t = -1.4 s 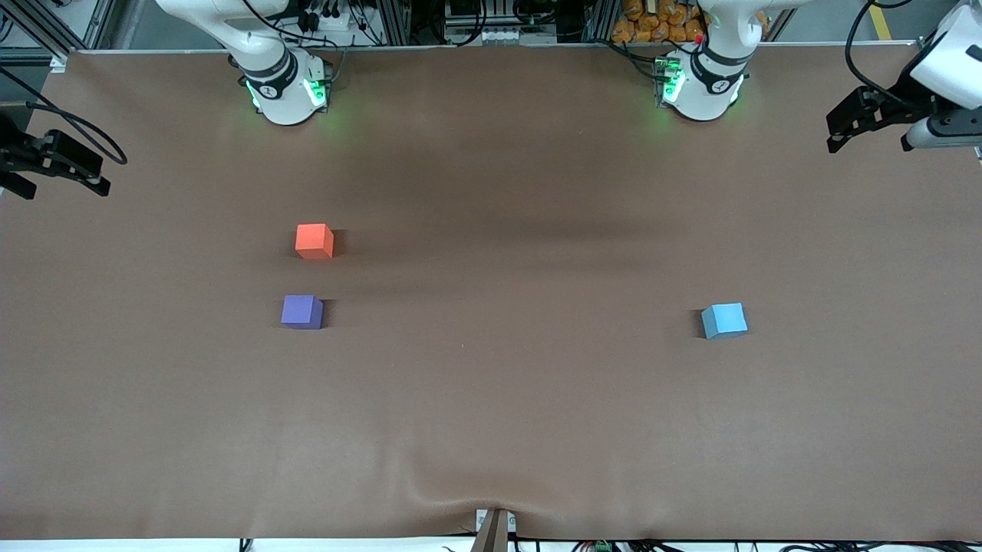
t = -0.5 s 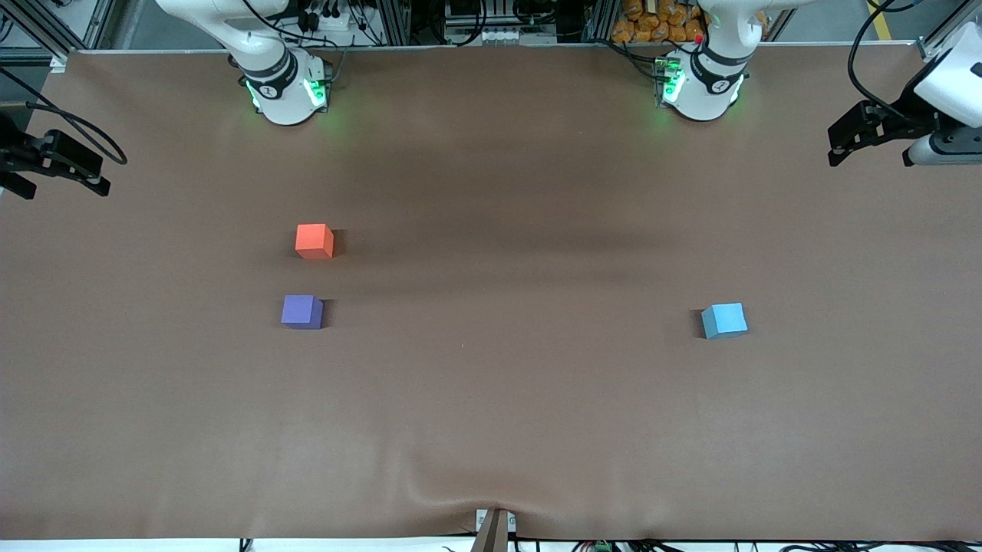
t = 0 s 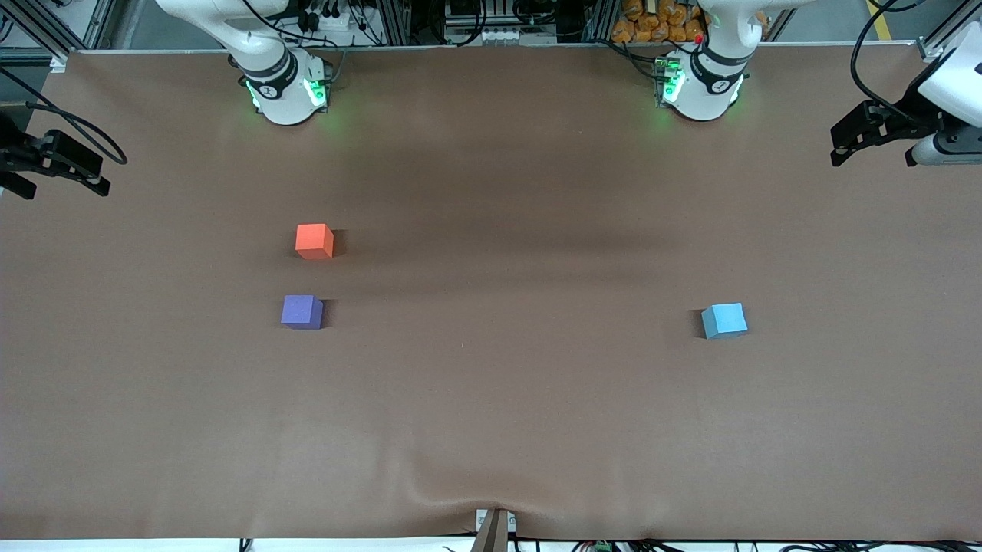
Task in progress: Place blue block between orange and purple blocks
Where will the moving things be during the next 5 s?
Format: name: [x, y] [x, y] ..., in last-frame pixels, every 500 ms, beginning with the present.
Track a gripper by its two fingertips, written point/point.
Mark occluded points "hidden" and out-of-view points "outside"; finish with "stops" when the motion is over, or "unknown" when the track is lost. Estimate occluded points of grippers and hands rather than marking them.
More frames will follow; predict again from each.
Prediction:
light blue block: [724, 320] [724, 320] [724, 320] [724, 320] [724, 320] [724, 320] [724, 320] [716, 322] [656, 321] hidden hidden
robot's left gripper: [836, 162]/[904, 161] [835, 162]/[904, 161] [827, 176]/[892, 176] [795, 234]/[852, 234] [746, 289]/[792, 289] [723, 310]/[764, 311] [713, 316]/[753, 316] [702, 324]/[730, 322] [646, 321]/[673, 324] [532, 287]/[560, 291] [445, 270]/[471, 273]

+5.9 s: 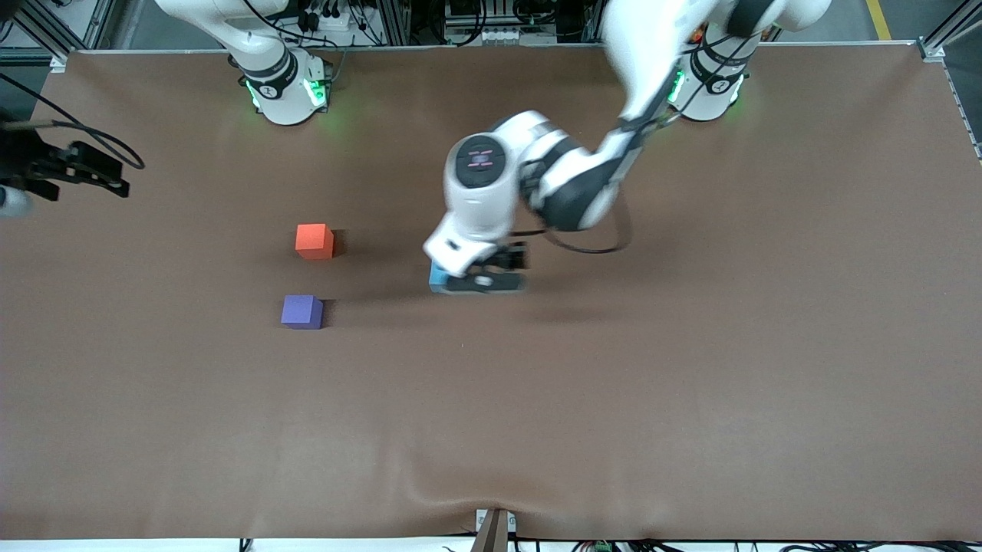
light blue block: [445, 276] [445, 276] [445, 276] [445, 276] [445, 276] [445, 276] [428, 276] [380, 274] [319, 266] [304, 267] [298, 270]
robot's left gripper: [459, 271]/[506, 270] [626, 265]/[684, 253] [769, 241]/[829, 229] [808, 219]/[870, 209] [804, 216]/[865, 206] [804, 209]/[866, 200] [817, 205]/[878, 194] [826, 202]/[888, 190] [821, 201]/[883, 190] [803, 199]/[866, 190] [804, 199]/[867, 190]
robot's right gripper: [63, 196]/[127, 192] [149, 229]/[206, 223] [262, 248]/[310, 246] [360, 266]/[405, 267] [411, 274]/[452, 277] [429, 268]/[468, 272] [434, 275]/[459, 277] [368, 261]/[396, 266] [301, 255]/[327, 257] [286, 259]/[312, 260] [284, 263]/[309, 263]

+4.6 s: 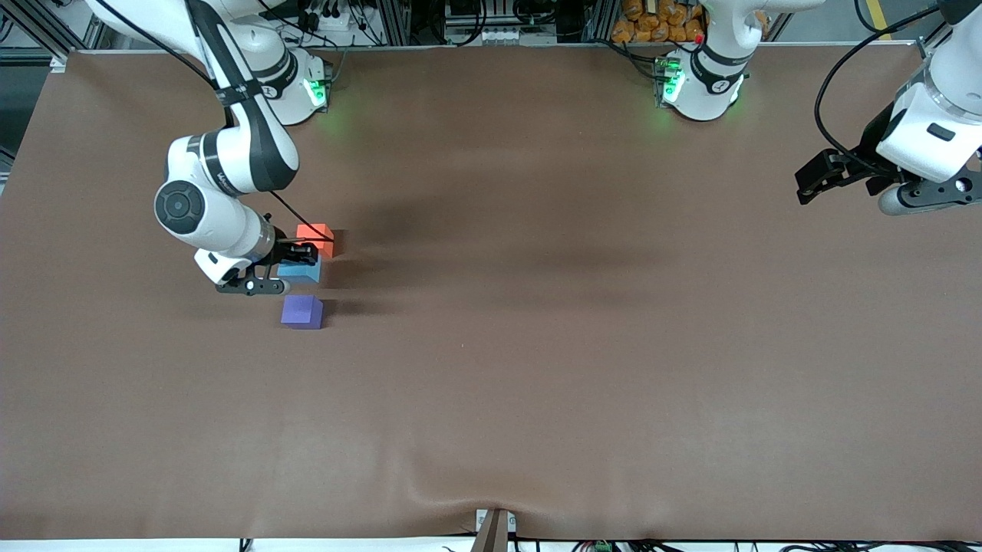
robot's left gripper: [803, 199]/[866, 190] [805, 198]/[868, 189] [814, 189]/[879, 182] [815, 186]/[880, 180] [814, 183]/[880, 176] [817, 179]/[883, 174] [827, 179]/[893, 174] [831, 178]/[898, 173] [834, 176]/[902, 171] [828, 175]/[895, 170] [829, 166]/[897, 161]
robot's right gripper: [286, 260]/[311, 261] [285, 263]/[310, 263] [288, 266]/[312, 266] [293, 271]/[317, 271] [295, 271]/[319, 272] [291, 271]/[323, 271] [277, 272]/[318, 271] [187, 282]/[236, 285] [100, 244]/[156, 248] [62, 194]/[130, 198] [77, 178]/[143, 180]

